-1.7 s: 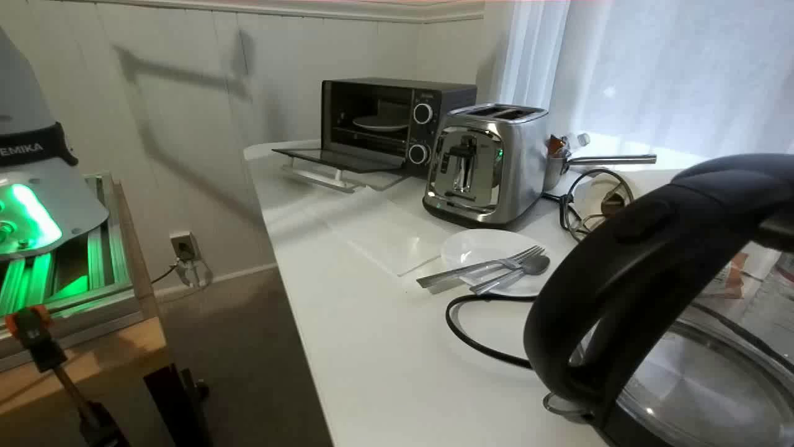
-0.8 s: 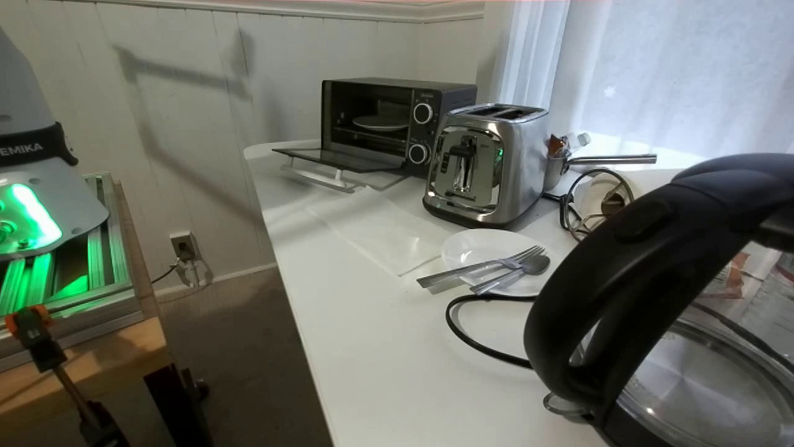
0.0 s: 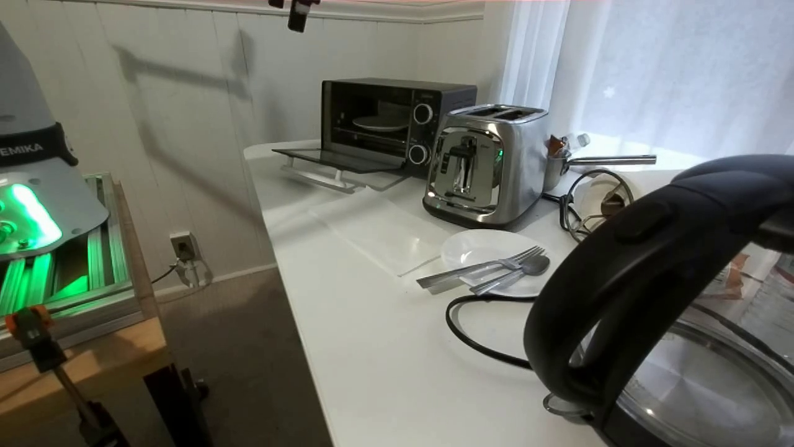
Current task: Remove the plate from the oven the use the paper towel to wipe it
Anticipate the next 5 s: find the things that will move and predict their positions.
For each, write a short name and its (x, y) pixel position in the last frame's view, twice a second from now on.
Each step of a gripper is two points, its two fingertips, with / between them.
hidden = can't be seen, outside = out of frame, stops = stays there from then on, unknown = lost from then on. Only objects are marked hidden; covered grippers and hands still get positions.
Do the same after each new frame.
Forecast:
gripper: (295, 30)/(277, 9) (308, 71)/(291, 35) (332, 103)/(317, 64) (336, 115)/(321, 78) (339, 116)/(328, 77) (356, 129)/(351, 91) (364, 134)/(361, 103) (369, 124)/(367, 114) (372, 130)/(371, 118) (377, 134)/(376, 123) (380, 135)/(379, 123)

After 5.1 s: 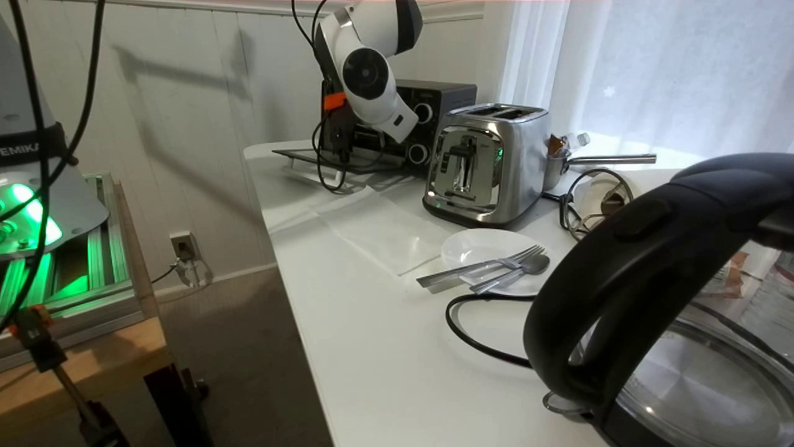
small white plate: hidden hidden hidden hidden hidden hidden (338, 117) (311, 108) (305, 67) (362, 24) (388, 41)
gripper: (381, 135)/(379, 123) (380, 132)/(380, 129) (381, 126)/(381, 125) (380, 124)/(380, 122) (375, 124)/(374, 122) (369, 123)/(368, 121) (355, 121)/(355, 119) (336, 115)/(336, 113) (331, 74)/(331, 72) (371, 33)/(370, 31) (400, 44)/(399, 42)

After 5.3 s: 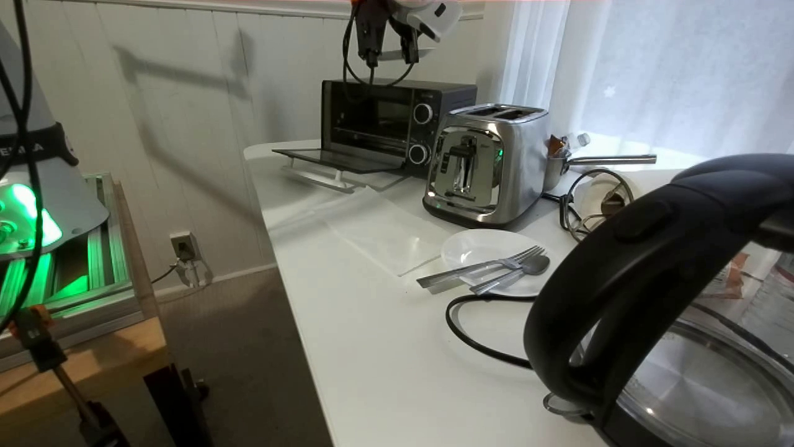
small white plate: (403, 55) (410, 71) (413, 76) stops
gripper: (405, 57)/(405, 55) (413, 74)/(412, 72) (417, 82)/(417, 76) (422, 85)/(422, 59) (421, 87)/(414, 54) (386, 94)/(370, 71) (377, 114)/(358, 98) (372, 158)/(356, 141) (384, 189)/(367, 167) (397, 225)/(381, 201) (391, 244)/(382, 228)

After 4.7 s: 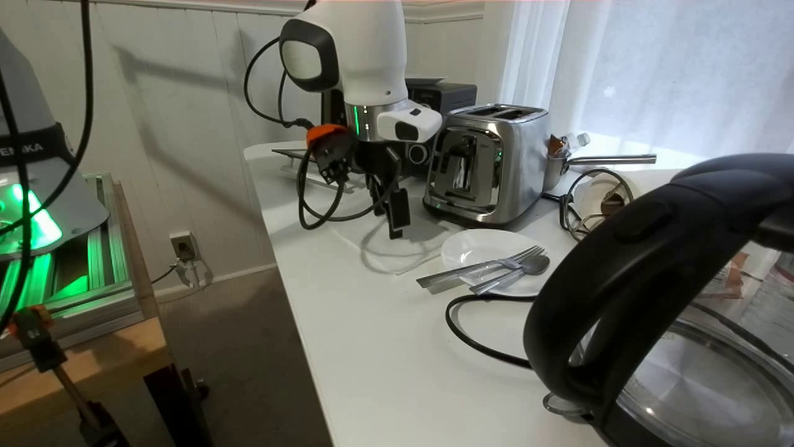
white paper towel: (380, 228) (382, 224) (380, 215) (371, 202) (363, 148) (358, 76) (358, 13) (385, 35) (412, 57) (411, 66) (406, 69)
gripper: (395, 238)/(380, 214) (390, 241)/(384, 230) (388, 221)/(388, 220) (383, 207)/(383, 207) (372, 161)/(372, 161) (382, 46)/(382, 46) outside (408, 25)/(408, 25) (422, 58)/(422, 58) (420, 78)/(420, 78) (416, 80)/(411, 79)

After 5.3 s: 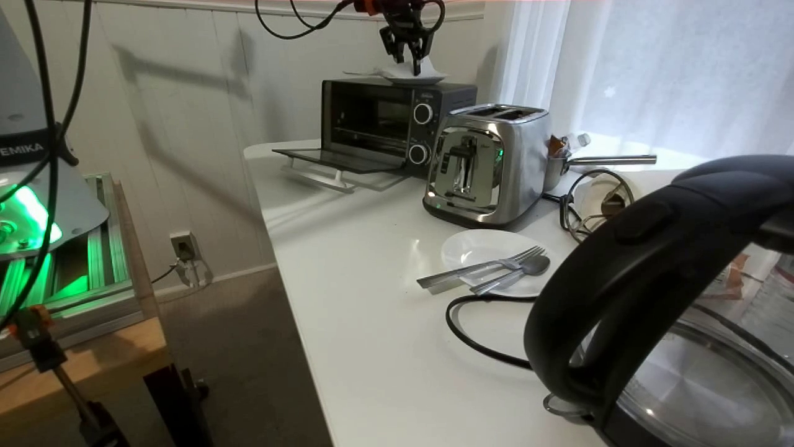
gripper: (417, 74)/(403, 72) (418, 69)/(405, 68) (416, 73)/(410, 73) (422, 76)/(400, 75) (421, 81)/(399, 80) (416, 81)/(407, 81) (423, 78)/(423, 78) (429, 77)/(428, 77) (414, 79)/(413, 79) stops

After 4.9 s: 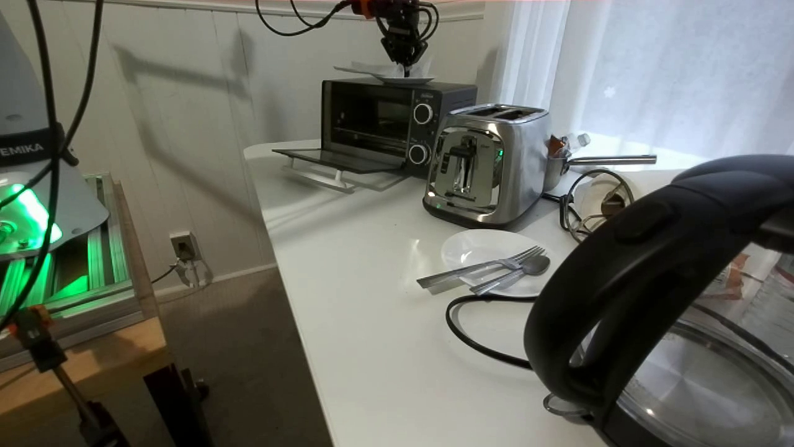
white paper towel: (388, 67) (400, 67) (406, 68) (392, 68) (383, 68) (391, 68) (403, 69) (399, 68) (385, 76) stops
gripper: (405, 80)/(405, 80) (420, 77)/(420, 77) (425, 80)/(425, 80) (413, 79)/(412, 79) (403, 79)/(402, 79) (409, 81)/(409, 81) (425, 80)/(425, 80) (420, 63)/(419, 63) (428, 49)/(414, 47) (434, 49)/(411, 47) (387, 28)/(368, 27)

